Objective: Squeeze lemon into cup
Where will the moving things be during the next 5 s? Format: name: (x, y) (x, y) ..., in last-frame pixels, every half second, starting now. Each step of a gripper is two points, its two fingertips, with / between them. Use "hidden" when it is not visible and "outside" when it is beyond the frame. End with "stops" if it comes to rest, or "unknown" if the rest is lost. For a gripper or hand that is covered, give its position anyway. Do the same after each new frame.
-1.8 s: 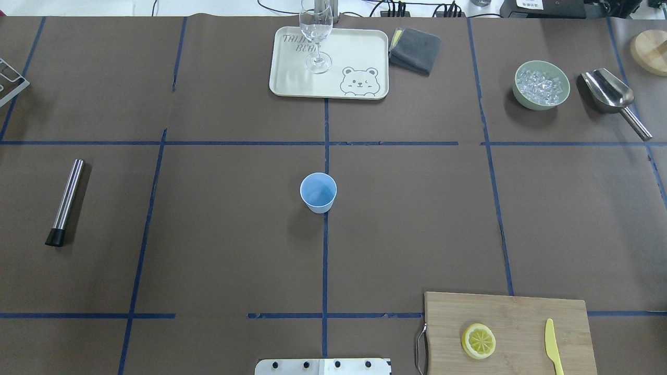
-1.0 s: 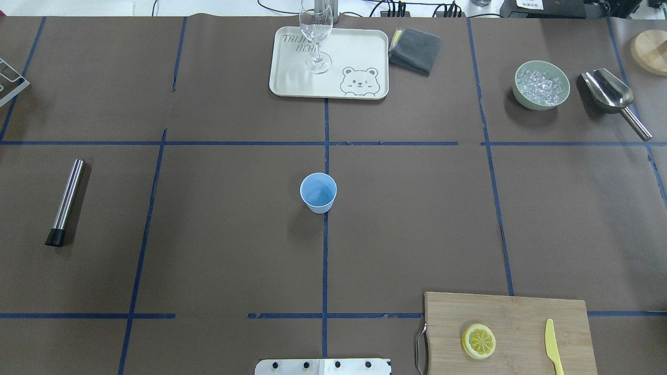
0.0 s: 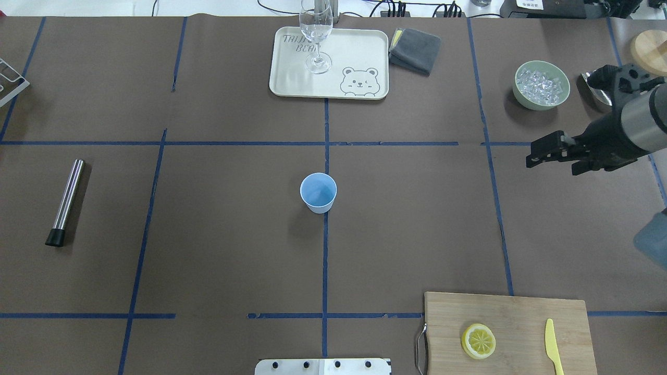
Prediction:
robot's left gripper: outside outside outside/(3, 114) stops
robot's right gripper: (529, 164)/(571, 171) (474, 231)/(518, 240) (470, 295)/(516, 300) (462, 324)/(505, 325) (451, 326)/(494, 327) (452, 329)/(494, 330) (454, 331)/(496, 332) (455, 334)/(496, 334) stops

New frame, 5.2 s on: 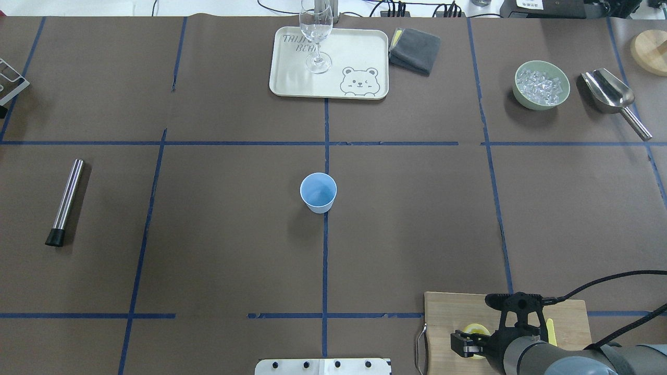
lemon slice: (478, 340) (478, 340) (478, 340) (478, 340) (478, 339) (477, 338) (475, 335) (475, 328) (476, 317) (475, 305) (452, 277)
lemon slice: (478, 342) (478, 342) (478, 342) (478, 342) (478, 341) (476, 339) (474, 336) (472, 333) (470, 331) stops
robot's right gripper: (459, 336)/(494, 336) (461, 342)/(499, 342) (461, 348)/(500, 348) (460, 351)/(500, 351) (462, 351)/(497, 351) (464, 350)/(492, 350) (466, 348)/(485, 348) (473, 341)/(479, 341) (471, 328)/(479, 329) (468, 312)/(476, 313) (435, 293)/(440, 294)

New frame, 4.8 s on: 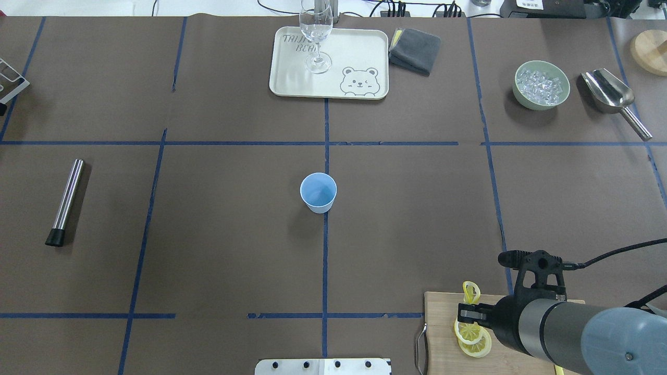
lemon slice: (471, 298) (421, 245) (375, 196) hidden hidden hidden hidden (319, 196) stops
robot's left gripper: outside/(3, 112) outside/(3, 111) outside/(4, 110) outside/(4, 109) outside/(4, 110) outside/(4, 109) outside/(5, 109) outside/(5, 109) outside/(9, 121) (3, 149)/(43, 154) (37, 173)/(75, 175)
robot's right gripper: (453, 304)/(457, 305) (402, 260)/(406, 261) (351, 190)/(355, 192) (320, 174)/(325, 175) (310, 189)/(314, 191) (309, 199)/(316, 201) (299, 197)/(328, 207) (297, 187)/(337, 201) (360, 160)/(403, 171) (447, 129)/(492, 130) (531, 109)/(575, 105)

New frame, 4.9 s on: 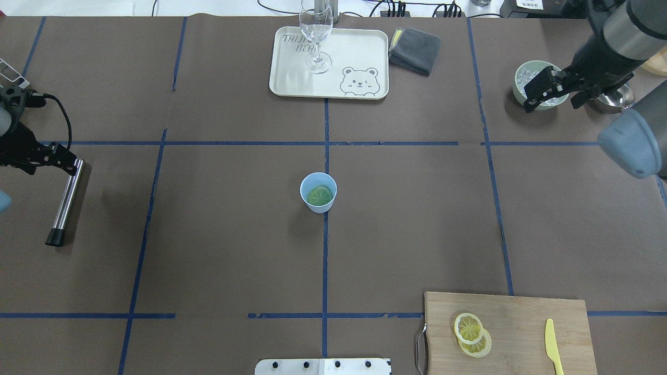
steel muddler with black tip: (66, 202) (66, 202) (66, 202) (65, 202) (65, 201) (70, 163) (69, 102) (128, 66) (172, 38) (217, 43) (245, 78)
robot's left gripper: (34, 171)/(72, 172) (46, 180)/(83, 182) (47, 182)/(84, 184) (52, 184)/(84, 185) (67, 184)/(78, 185) (73, 149)/(84, 150) (66, 78)/(80, 82) (124, 44)/(137, 49) (166, 5)/(179, 11) (205, 3)/(219, 8) (250, 69)/(264, 72)
robot's right gripper: (524, 110)/(568, 106) (553, 107)/(596, 104) (557, 104)/(600, 101) (558, 102)/(601, 100) (559, 101)/(602, 99) (559, 102)/(603, 100) (560, 102)/(604, 100) (560, 101)/(604, 99) (575, 97)/(620, 96) (595, 91)/(639, 90) (626, 100)/outside

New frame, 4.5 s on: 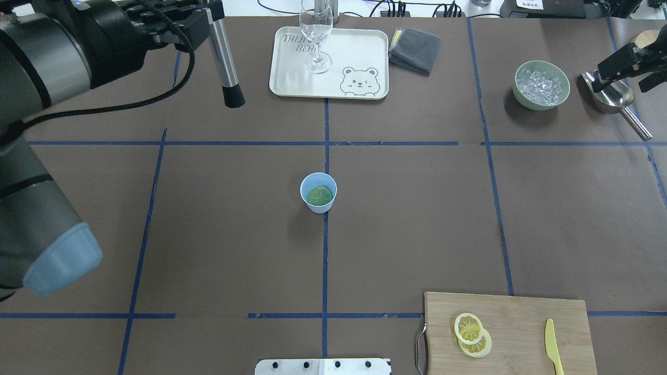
steel muddler with black tip: (220, 44) (246, 81) (273, 118) (300, 155) (310, 160) (315, 165) (316, 168) (317, 168) (318, 168) (319, 144) (280, 133)
robot's left gripper: (208, 5)/(222, 10) (251, 73)/(266, 76) (271, 129)/(284, 131) (294, 137)/(307, 141) (305, 142)/(318, 146) (308, 146)/(321, 150) (309, 150)/(322, 155) (310, 157)/(322, 161) (312, 147)/(325, 151) (313, 98)/(327, 104) (265, 84)/(275, 92)
robot's right gripper: (596, 90)/(640, 90) (629, 101)/outside outside outside outside stops

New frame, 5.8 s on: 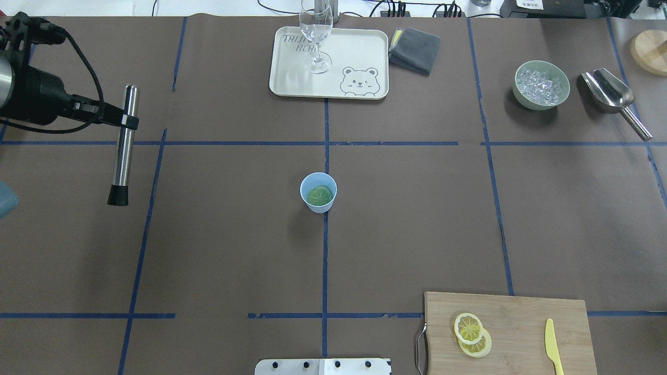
steel muddler with black tip: (124, 146) (89, 158) (80, 168) (91, 184) (110, 202) stops
robot's left gripper: (124, 124)/(134, 125) (87, 141)/(99, 140) (69, 145)/(82, 145) (100, 169)/(113, 170) (110, 184)/(122, 184) (105, 183)/(127, 185) (93, 167)/(134, 169) (45, 110)/(91, 114) outside/(23, 97) outside/(1, 111) outside

